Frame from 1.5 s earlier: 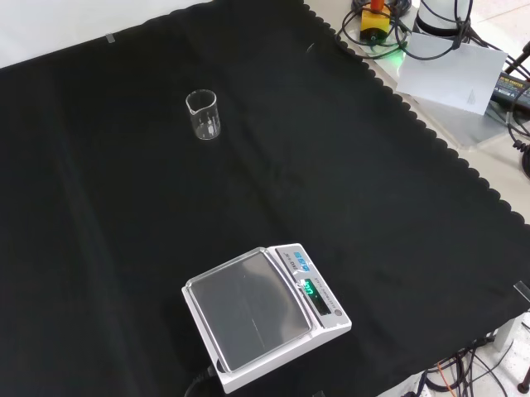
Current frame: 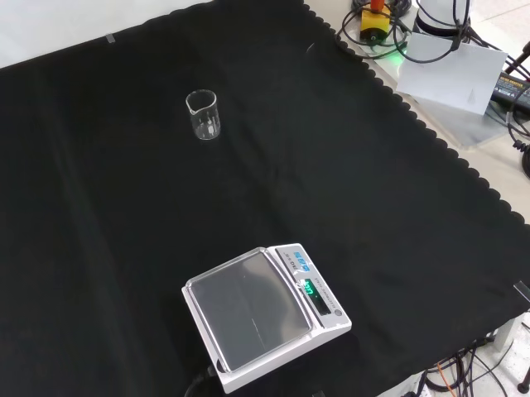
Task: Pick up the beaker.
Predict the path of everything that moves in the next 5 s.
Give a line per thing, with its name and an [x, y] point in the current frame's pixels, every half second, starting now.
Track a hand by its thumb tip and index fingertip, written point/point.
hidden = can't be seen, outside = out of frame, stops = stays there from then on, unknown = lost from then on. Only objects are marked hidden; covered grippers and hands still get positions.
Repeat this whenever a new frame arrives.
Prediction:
white robot hand: outside [258, 45]/[185, 19] [245, 74]/[174, 46] [244, 100]/[175, 77] [241, 124]/[174, 105] [234, 130]/[168, 112] [226, 133]/[162, 114] [220, 135]/[158, 117] [221, 136]/[165, 123] [220, 132]/[181, 119] [220, 133]/[183, 119]

